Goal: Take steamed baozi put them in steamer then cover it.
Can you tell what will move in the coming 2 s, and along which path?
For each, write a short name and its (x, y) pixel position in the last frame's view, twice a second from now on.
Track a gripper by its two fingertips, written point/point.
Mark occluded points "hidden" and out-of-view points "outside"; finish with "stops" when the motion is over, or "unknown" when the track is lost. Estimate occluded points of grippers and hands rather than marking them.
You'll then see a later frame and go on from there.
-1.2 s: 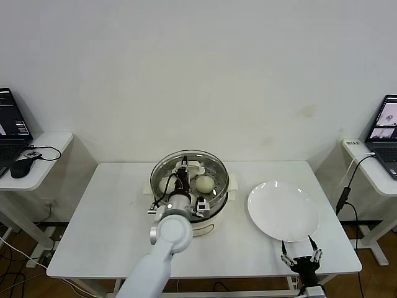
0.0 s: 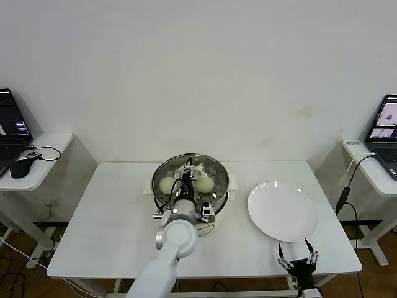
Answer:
robot's left gripper: (191, 158)/(192, 165) (179, 158)/(183, 176) (137, 177)/(156, 195) (96, 216)/(127, 221) (94, 239)/(124, 239)
robot's right gripper: (307, 239)/(282, 243) (306, 241)/(281, 246) (306, 242)/(281, 247) (296, 242)/(271, 249) (287, 245)/(262, 252)

